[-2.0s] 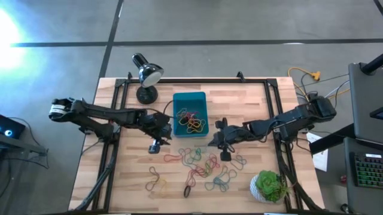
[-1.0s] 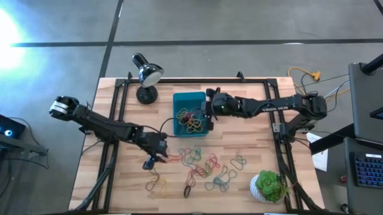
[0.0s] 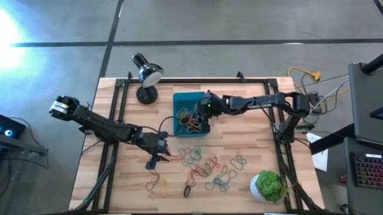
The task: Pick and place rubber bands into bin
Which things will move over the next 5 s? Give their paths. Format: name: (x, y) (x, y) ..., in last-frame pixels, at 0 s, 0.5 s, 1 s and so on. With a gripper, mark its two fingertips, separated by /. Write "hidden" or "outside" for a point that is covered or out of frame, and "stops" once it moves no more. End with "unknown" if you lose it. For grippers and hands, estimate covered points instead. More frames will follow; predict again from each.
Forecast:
red rubber band: (178, 158) (178, 158) (178, 158) (178, 158) (178, 158) (178, 158) (178, 158) (181, 154) (186, 139) (191, 125) (192, 120)
robot's left gripper: (171, 156)/(169, 160) (177, 153)/(176, 157) (182, 152)/(181, 156) (183, 149)/(184, 153) (184, 150)/(184, 154) (182, 150)/(183, 154) (182, 152)/(182, 152) (184, 149)/(184, 149) (182, 130)/(182, 130) (187, 110)/(187, 110) (191, 116)/(191, 116)
robot's right gripper: (192, 120)/(193, 115) (197, 135)/(197, 129) (201, 151)/(200, 145) (205, 163)/(203, 157) (206, 163)/(204, 157) (206, 163)/(204, 157) (206, 163)/(204, 157) (206, 162)/(205, 158) stops

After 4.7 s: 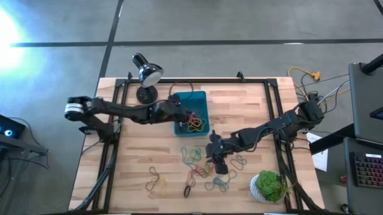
red rubber band: (212, 162) (212, 162) (212, 162) (212, 162) (212, 162) (212, 162) (212, 162) (212, 162) (212, 162) (212, 161) (208, 150)
robot's left gripper: (191, 112)/(191, 112) (192, 116)/(192, 118) (186, 122)/(187, 127) (183, 130)/(183, 136) (183, 132)/(183, 138) (182, 132)/(182, 138) (182, 132)/(182, 138) (182, 132)/(182, 138) (182, 132)/(182, 138) (181, 133)/(181, 138) (179, 134)/(179, 139)
robot's right gripper: (207, 161)/(207, 158) (208, 160)/(207, 156) (211, 159)/(211, 156) (213, 154)/(213, 151) (212, 155)/(212, 152) (213, 156)/(212, 151) (212, 156)/(211, 151) (211, 156)/(211, 152) (211, 154)/(211, 154) (209, 153)/(209, 153) (205, 151)/(205, 151)

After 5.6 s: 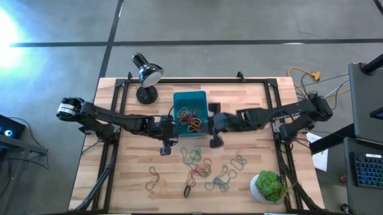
red rubber band: (202, 130) (197, 126) (193, 123) stops
green rubber band: (205, 171) (205, 171) (205, 171) (205, 171) (205, 171) (205, 171) (205, 171) (205, 171) (205, 170) (204, 161) (201, 136)
robot's left gripper: (178, 135)/(178, 141) (178, 137)/(178, 142) (179, 137)/(178, 142) (179, 137)/(178, 142) (179, 137)/(178, 143) (179, 138)/(179, 143) (180, 145)/(179, 151) stops
robot's right gripper: (200, 125)/(200, 125) (196, 112)/(196, 112) (193, 117)/(193, 117) (200, 123)/(200, 118) (208, 150)/(207, 145) (207, 164)/(206, 161) (207, 166)/(206, 163) (207, 165)/(207, 162) (207, 164)/(207, 164) (207, 158)/(207, 158) (202, 128)/(202, 128)

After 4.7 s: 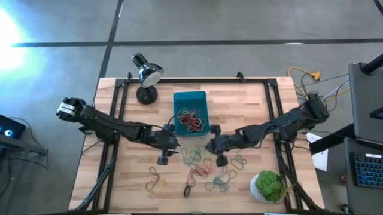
green rubber band: (203, 153) (200, 124) (196, 118) (195, 118) (193, 120) (191, 122) (189, 125) stops
robot's left gripper: (180, 146)/(179, 152) (180, 146)/(179, 152) (180, 146)/(179, 151) (180, 146)/(179, 151) (181, 146)/(180, 151) (181, 146)/(180, 151) (172, 158)/(171, 163) (170, 172)/(167, 178) (166, 176)/(164, 181) (164, 179)/(162, 184) (164, 175)/(163, 180)
robot's right gripper: (205, 148)/(205, 148) (200, 117)/(200, 117) (193, 113)/(193, 113) (191, 115)/(192, 112) (194, 114)/(195, 109) (192, 115)/(193, 109) (199, 136)/(198, 130) (204, 156)/(202, 149) (206, 163)/(204, 156) stops

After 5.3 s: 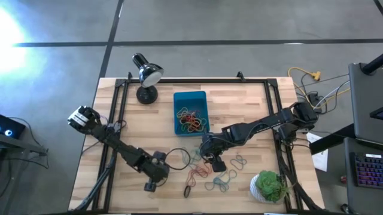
yellow rubber band: (159, 189) (159, 189) (159, 188) (165, 162) (173, 135) (184, 112) (188, 109) stops
robot's left gripper: (163, 177)/(163, 179) (164, 178)/(164, 178) (170, 170)/(170, 170) (174, 150)/(174, 150) (176, 120)/(176, 120) (183, 101)/(183, 101) (190, 100)/(190, 100) (190, 101)/(191, 103) (181, 109)/(182, 112) (177, 125)/(177, 129) (174, 132)/(174, 135)
robot's right gripper: (205, 163)/(203, 156) (205, 163)/(203, 156) (205, 163)/(203, 156) (205, 163)/(203, 156) (205, 163)/(203, 156) (205, 161)/(203, 155) (205, 160)/(203, 154) (203, 158)/(202, 151) (202, 155)/(201, 149) (198, 155)/(198, 148) (196, 155)/(196, 149)

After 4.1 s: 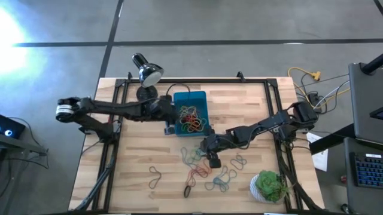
green rubber band: (194, 156) (194, 156) (194, 156) (194, 156) (194, 156) (194, 156) (194, 156) (195, 156) (197, 158) (205, 158) (212, 156)
robot's left gripper: (180, 113)/(180, 116) (176, 128)/(176, 131) (174, 132)/(174, 136) stops
robot's right gripper: (201, 155)/(200, 149) (198, 155)/(198, 149) (198, 154)/(197, 149) (197, 152)/(197, 151) (198, 153)/(197, 150) (199, 154)/(199, 150) (199, 152)/(199, 151) (199, 152)/(199, 152) (198, 155)/(198, 155) (209, 155)/(209, 155) (212, 153)/(212, 153)

